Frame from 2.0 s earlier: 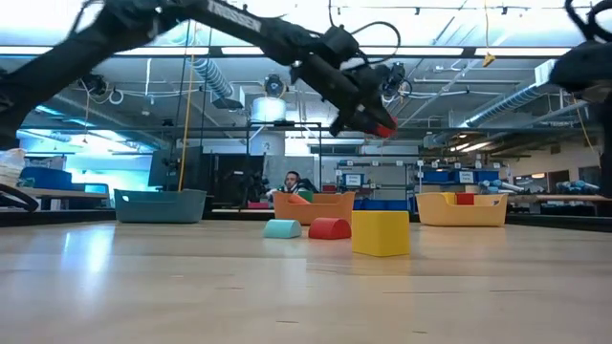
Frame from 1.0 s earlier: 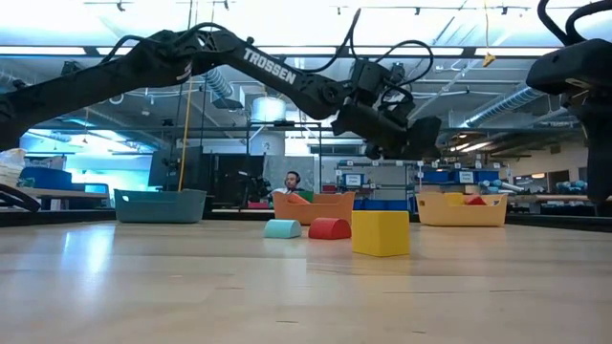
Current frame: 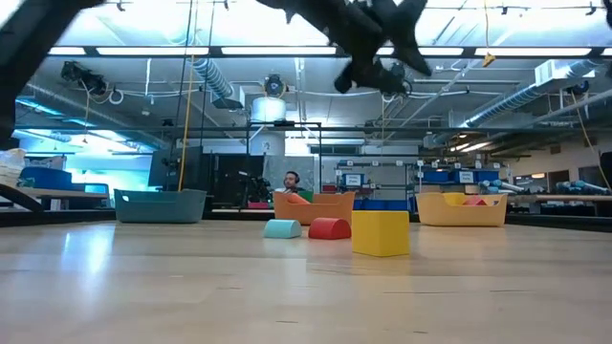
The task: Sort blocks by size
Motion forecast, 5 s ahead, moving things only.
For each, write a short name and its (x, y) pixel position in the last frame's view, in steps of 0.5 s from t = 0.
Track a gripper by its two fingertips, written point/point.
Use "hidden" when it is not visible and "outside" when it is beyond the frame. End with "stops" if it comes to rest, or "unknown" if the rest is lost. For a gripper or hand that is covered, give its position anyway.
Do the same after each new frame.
robot's left gripper: (406, 93)/(430, 77) (332, 69)/(357, 39) (266, 85)/(280, 34) (285, 76)/(301, 26) (314, 56)/(327, 28) outside outside outside outside outside outside
robot's right gripper: outside outside outside outside (476, 95)/(483, 106) outside outside outside outside outside outside

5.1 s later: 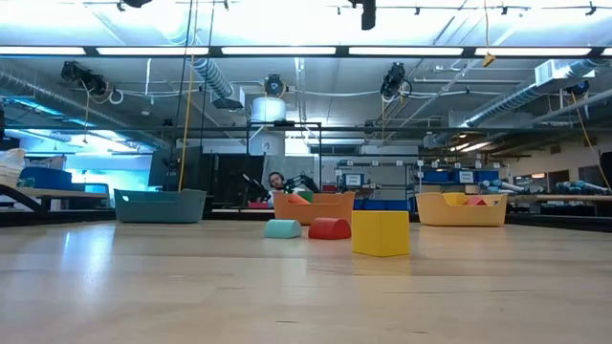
robot's left gripper: outside (231, 50)/(241, 54) (205, 96)/(213, 101) (191, 125)/(200, 127) (195, 172)/(203, 172) (167, 193)/(176, 193) (179, 182)/(195, 182) (221, 152)/(235, 149) (232, 148)/(243, 144) (222, 156)/(232, 153) (222, 157)/(231, 154)
robot's right gripper: outside outside outside/(322, 9) outside/(322, 10) outside/(323, 13) outside/(325, 21) outside/(325, 20) (323, 14)/(333, 44) (305, 130)/(313, 142) (310, 175)/(308, 174) (328, 218)/(315, 208)

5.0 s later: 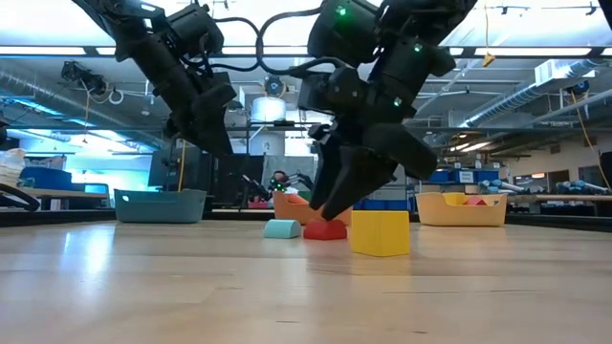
red half-cylinder block: (325, 228) (323, 228) (323, 228) (324, 228) (324, 228) (333, 178) (349, 94) (355, 34) (348, 8) (351, 1) (352, 0)
robot's left gripper: (222, 157)/(231, 154) (221, 157)/(230, 155) (221, 157)/(230, 155) (222, 157)/(231, 155) (223, 157)/(234, 152) (236, 147)/(246, 139) (267, 112)/(274, 105) (294, 57)/(300, 45) (330, 25)/(326, 23) outside (339, 2)/(334, 5)
robot's right gripper: (328, 218)/(315, 208) (315, 202)/(303, 194) (339, 213)/(315, 201) (337, 213)/(313, 206) (345, 238)/(319, 227) (335, 239)/(321, 232) (349, 144)/(349, 149) (360, 22)/(362, 38) outside/(345, 12) outside/(347, 1) outside

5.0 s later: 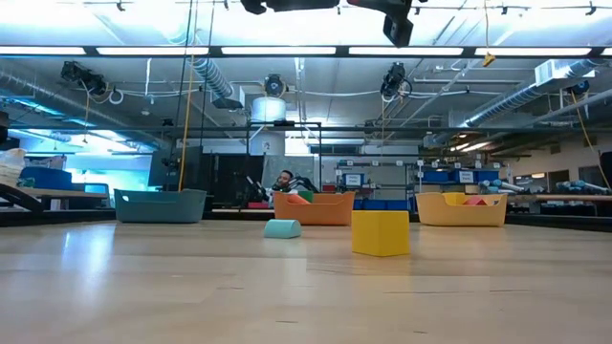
red half-cylinder block: (352, 0) hidden hidden hidden (335, 22) (288, 81) (210, 146) (172, 181) (172, 204) stops
robot's left gripper: (339, 2)/(334, 5) outside outside outside (351, 17)/(351, 13) (298, 99)/(303, 94) (212, 153)/(219, 152) (171, 176)/(182, 178) (179, 174)/(190, 176) (238, 123)/(246, 120) (268, 90)/(272, 83)
robot's right gripper: outside outside outside outside outside/(357, 16) (373, 39)/(379, 64) (373, 39)/(379, 63) (374, 35)/(379, 59) (373, 37)/(379, 60) (364, 40)/(373, 61) (369, 84)/(382, 97)

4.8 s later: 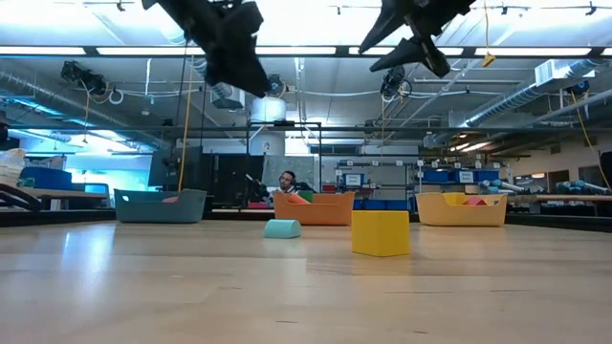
light blue half-cylinder block: (282, 229) (282, 229) (282, 229) (282, 229) (282, 229) (282, 229) (283, 229) (281, 229) (264, 202) (238, 159) (222, 133)
robot's left gripper: (264, 97)/(270, 92) (262, 83)/(268, 77) (283, 80)/(293, 71) (305, 135)/(316, 128) (303, 174)/(327, 163) (291, 176)/(321, 166) (277, 221)/(310, 215) (271, 236)/(304, 231) (278, 235)/(298, 231) (276, 154)/(292, 147) (195, 149)/(207, 148)
robot's right gripper: (359, 52)/(370, 69) (447, 131)/(464, 136) (524, 127)/(538, 127) (531, 120)/(541, 121) (543, 114)/(550, 116) (529, 110)/(536, 113) (518, 107)/(526, 110) (519, 107)/(526, 110) (519, 107)/(526, 110) (516, 107)/(524, 109) (508, 104)/(516, 108)

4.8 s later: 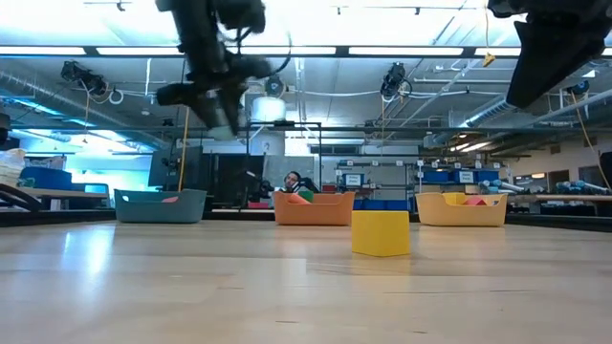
yellow cube: (381, 233) (381, 233) (381, 233) (381, 233) (381, 233) (381, 233) (381, 233) (381, 233) (382, 233) (375, 175) (390, 92)
robot's left gripper: (223, 139)/(237, 135) (171, 163)/(182, 163) (149, 188)/(163, 189) (147, 183)/(164, 185) (164, 172)/(180, 173) (170, 170)/(185, 171) (179, 169)/(192, 170) (180, 169)/(192, 170) (186, 168)/(198, 169) stops
robot's right gripper: (513, 105)/(521, 109) (488, 103)/(499, 109) (464, 108)/(479, 114) (456, 113)/(472, 118) (456, 114)/(472, 119) (410, 81)/(411, 90) (385, 118)/(373, 127) (382, 190)/(345, 188) (404, 249)/(365, 237) (372, 213)/(367, 214) (372, 71)/(383, 76)

